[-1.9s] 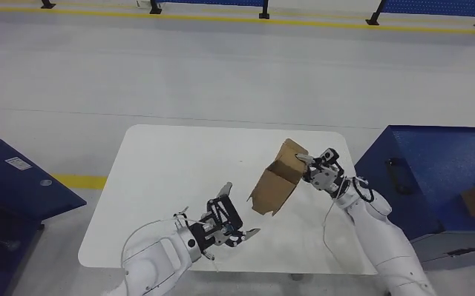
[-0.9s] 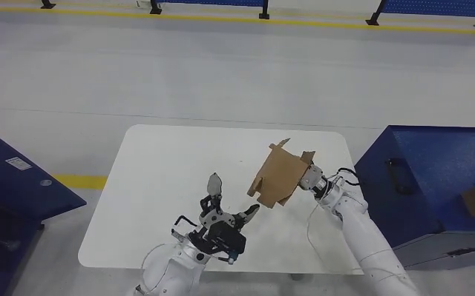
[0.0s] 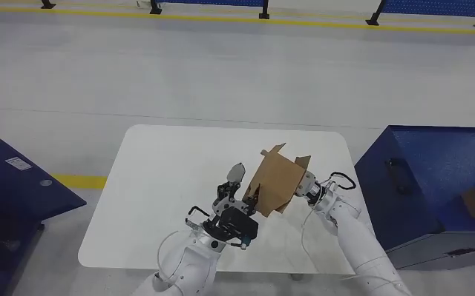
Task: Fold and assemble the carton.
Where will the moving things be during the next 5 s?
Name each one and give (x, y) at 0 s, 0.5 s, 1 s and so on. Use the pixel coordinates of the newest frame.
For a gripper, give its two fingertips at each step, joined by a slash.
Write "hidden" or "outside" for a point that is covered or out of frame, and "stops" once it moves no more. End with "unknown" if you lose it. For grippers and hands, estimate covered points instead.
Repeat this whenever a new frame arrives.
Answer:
brown cardboard carton: (276, 181) (273, 177) (265, 177) (257, 177) (272, 183) (277, 182) (284, 180) (295, 191) (298, 198) (298, 204) (301, 207)
robot's left gripper: (240, 162)/(268, 183) (256, 172)/(256, 173) (251, 172)/(252, 173) (248, 172)/(249, 172) (252, 171)/(252, 172) (252, 170)/(253, 170) (255, 168)/(255, 168) (269, 181)/(269, 181) (274, 186)/(274, 186) stops
robot's right gripper: (276, 157)/(276, 158) (275, 156)/(272, 159) (337, 129)/(301, 159) (338, 129)/(301, 158) (384, 143)/(331, 150) (387, 150)/(332, 153) (410, 173)/(342, 170) (401, 163)/(337, 166) (376, 164)/(323, 171) (360, 178)/(310, 190) (358, 186)/(308, 199)

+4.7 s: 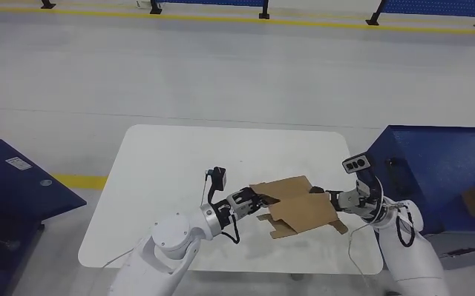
brown cardboard carton: (297, 206) (303, 207) (308, 208) (307, 209) (306, 207) (308, 206) (309, 202) (312, 192) (314, 186) stops
robot's left gripper: (273, 187)/(273, 187) (275, 194)/(275, 193) (281, 202)/(281, 201) (280, 201)/(280, 201) (282, 208)/(282, 208) (282, 213)/(282, 213) (270, 209)/(277, 193) (257, 209)/(266, 181) (252, 204)/(263, 176) (249, 196)/(263, 169) (250, 192)/(284, 174)
robot's right gripper: (362, 182)/(308, 196) (362, 184)/(311, 196) (352, 186)/(306, 200) (332, 190)/(308, 201) (322, 193)/(307, 201) (315, 198)/(310, 201) (322, 192)/(321, 192) (324, 189)/(323, 189) (329, 176)/(329, 176) (327, 170)/(327, 171) (321, 180)/(320, 180)

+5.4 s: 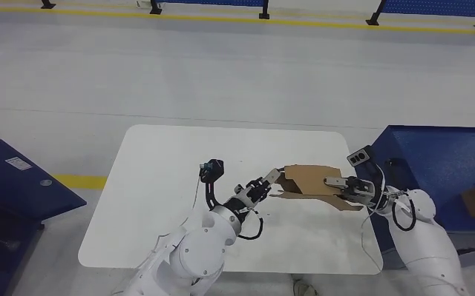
robot's left gripper: (248, 188)/(279, 168) (260, 172)/(288, 162) (272, 182)/(300, 176) (283, 189)/(314, 190) (281, 188)/(313, 188) (265, 187)/(290, 191) (245, 190)/(268, 184) (260, 194)/(286, 184) (261, 194)/(287, 184) (257, 192)/(282, 183) (252, 193)/(276, 179)
robot's right gripper: (324, 178)/(324, 178) (323, 182)/(322, 182) (317, 185)/(317, 186) (305, 192)/(305, 193) (317, 187)/(317, 187) (328, 171)/(328, 171) (330, 174)/(329, 175) (329, 178)/(328, 178) (337, 172)/(336, 172) stops

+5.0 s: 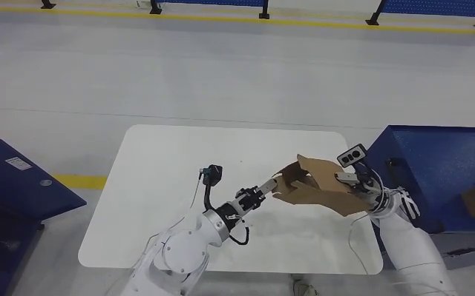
brown cardboard carton: (320, 185) (320, 184) (316, 182) (319, 174) (315, 177) (309, 183) (308, 185) (318, 184) (318, 178) (329, 158) (319, 158)
robot's left gripper: (252, 193)/(276, 179) (253, 193)/(276, 179) (249, 191)/(272, 178) (232, 182)/(264, 181) (270, 180)/(317, 199) (280, 181)/(329, 201) (286, 185)/(336, 202) (284, 182)/(332, 202) (279, 182)/(324, 210) (265, 176)/(295, 194) (258, 177)/(286, 178)
robot's right gripper: (336, 173)/(335, 174) (335, 172)/(334, 172) (330, 170)/(330, 170) (339, 161)/(338, 162) (323, 169)/(323, 169) (317, 175)/(317, 175) (313, 176)/(312, 177) (326, 167)/(326, 167) (327, 160)/(326, 161) (336, 143)/(336, 144) (328, 145)/(327, 146)

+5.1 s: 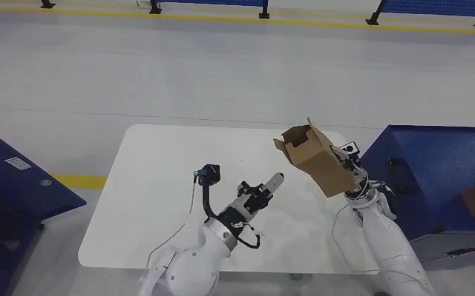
brown cardboard carton: (317, 158) (314, 161) (308, 168) (311, 166) (313, 164) (313, 164) (307, 168) (306, 168) (304, 169) stops
robot's left gripper: (254, 185)/(283, 174) (270, 210)/(280, 173) (269, 200)/(284, 163) (269, 196)/(284, 160) (266, 194)/(280, 158) (249, 189)/(262, 153) (263, 190)/(281, 157) (251, 189)/(264, 153) (256, 190)/(271, 155) (263, 197)/(281, 163) (261, 190)/(276, 154)
robot's right gripper: (331, 144)/(330, 144) (325, 151)/(325, 151) (322, 156)/(321, 157) (328, 152)/(328, 152) (331, 150)/(330, 150) (328, 150)/(327, 150) (317, 156)/(316, 156) (320, 154)/(319, 155) (316, 157)/(315, 157) (312, 158)/(311, 158) (319, 153)/(318, 153)

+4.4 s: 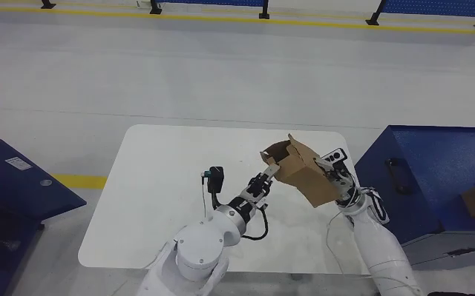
brown cardboard carton: (302, 169) (302, 169) (302, 169) (301, 170) (298, 171) (295, 173) (291, 179) (293, 177) (293, 176) stops
robot's left gripper: (261, 195)/(277, 161) (262, 193)/(280, 157) (249, 191)/(261, 155) (256, 192)/(270, 157) (251, 194)/(266, 158) (247, 189)/(261, 154) (239, 185)/(251, 148) (243, 193)/(256, 158) (249, 196)/(263, 160) (248, 195)/(262, 158) (255, 189)/(272, 155)
robot's right gripper: (314, 156)/(314, 157) (316, 156)/(315, 156) (313, 156)/(312, 156) (310, 159)/(309, 159) (307, 160)/(307, 160) (304, 159)/(303, 160) (302, 168)/(301, 168) (306, 162)/(306, 163) (300, 166)/(300, 166) (304, 160)/(303, 161) (296, 166)/(296, 166)

